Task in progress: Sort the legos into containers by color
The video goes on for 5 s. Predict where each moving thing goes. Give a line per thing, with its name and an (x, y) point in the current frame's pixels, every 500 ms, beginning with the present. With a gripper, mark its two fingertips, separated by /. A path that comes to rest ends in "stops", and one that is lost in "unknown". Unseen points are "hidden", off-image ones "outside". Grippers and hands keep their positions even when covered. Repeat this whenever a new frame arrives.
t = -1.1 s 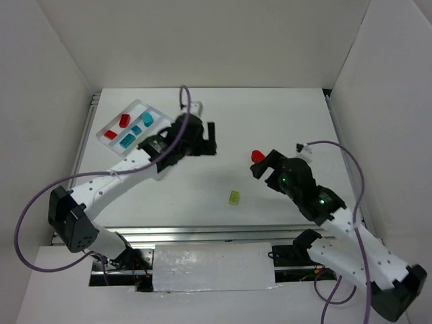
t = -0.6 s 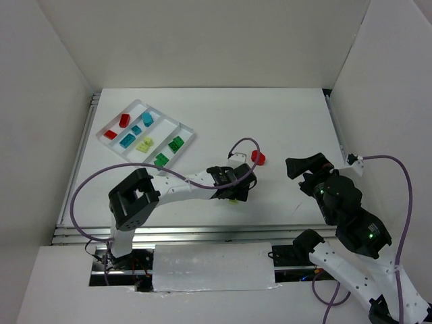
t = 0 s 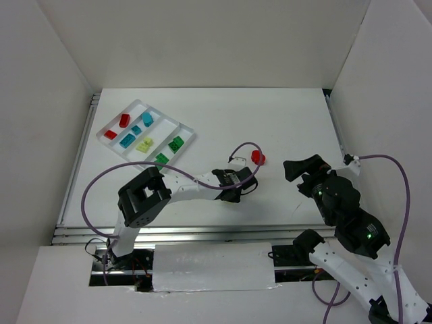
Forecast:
rounded red lego piece: (258, 157) (258, 157) (258, 157) (258, 157) (258, 158) (257, 159) (253, 162) (213, 182) (207, 183) (205, 180) (200, 167)
robot's left gripper: (225, 194)/(233, 196) (172, 134)/(181, 132) (153, 130)/(161, 128) (144, 133)/(164, 127) (146, 140)/(169, 136) (157, 162)/(178, 161) (159, 162)/(180, 161) (181, 165)/(195, 160) (198, 174)/(207, 171) (203, 176)/(208, 175) (201, 176)/(207, 174)
robot's right gripper: (285, 161)/(303, 174) (280, 164)/(298, 175) (270, 164)/(290, 174) (256, 164)/(276, 174) (248, 154)/(269, 157) (250, 160)/(269, 158) (249, 161)/(261, 160) (210, 184)/(219, 176) (202, 187)/(210, 177) (202, 183)/(211, 173) (197, 186)/(212, 168)

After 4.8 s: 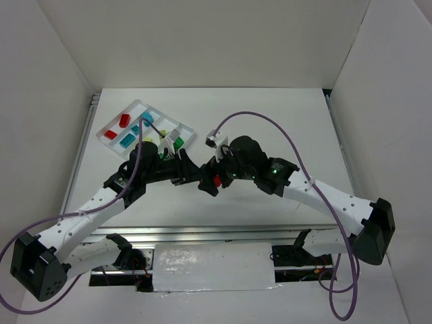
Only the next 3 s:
rounded red lego piece: (213, 180) (169, 139) (133, 105) (134, 104) (135, 112) stops
robot's left gripper: (204, 177)/(209, 176) (172, 142)/(180, 139) (123, 99)/(130, 93) (128, 102)/(133, 96) (122, 113)/(135, 100) (108, 99)/(130, 85) (90, 159)/(117, 151)
robot's right gripper: (199, 187)/(212, 171) (210, 179)/(228, 164) (220, 181)/(239, 169) (218, 187)/(236, 175) (217, 183)/(235, 171) (245, 155)/(270, 151) (322, 163)/(344, 164)

